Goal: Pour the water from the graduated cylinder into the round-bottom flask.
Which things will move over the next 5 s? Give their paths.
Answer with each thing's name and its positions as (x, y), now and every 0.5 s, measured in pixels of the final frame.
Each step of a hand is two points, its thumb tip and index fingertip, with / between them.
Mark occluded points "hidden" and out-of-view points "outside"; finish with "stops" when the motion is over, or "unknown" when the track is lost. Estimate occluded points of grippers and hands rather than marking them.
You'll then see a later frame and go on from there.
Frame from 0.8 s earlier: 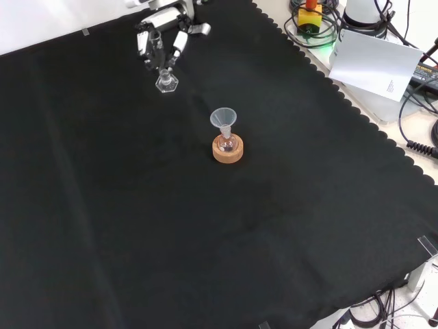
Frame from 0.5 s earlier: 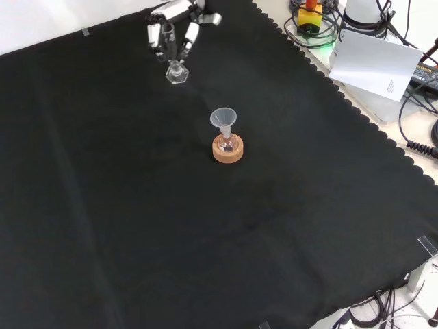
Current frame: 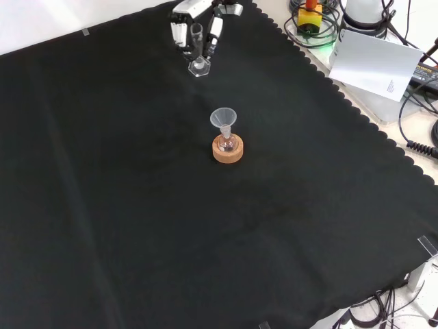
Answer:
clear graduated cylinder: (198, 49) (206, 60) (213, 72) (219, 78) (224, 81) stops
white robot hand: (188, 56)/(208, 53) (197, 71)/(216, 66) (205, 86)/(223, 79) (210, 97)/(229, 86) (214, 102)/(233, 88) (216, 103)/(236, 87) (216, 102)/(236, 86) (216, 101)/(236, 84) (216, 100)/(237, 82) stops

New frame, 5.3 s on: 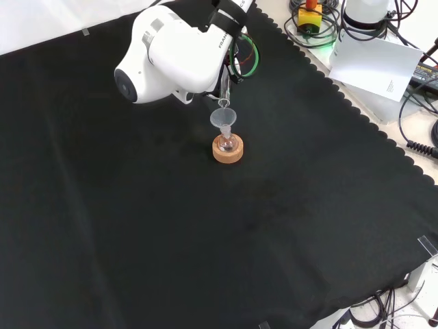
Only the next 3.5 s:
clear graduated cylinder: (226, 79) (226, 78) (226, 77) (226, 77) (228, 77) (229, 77) (228, 74) (227, 70)

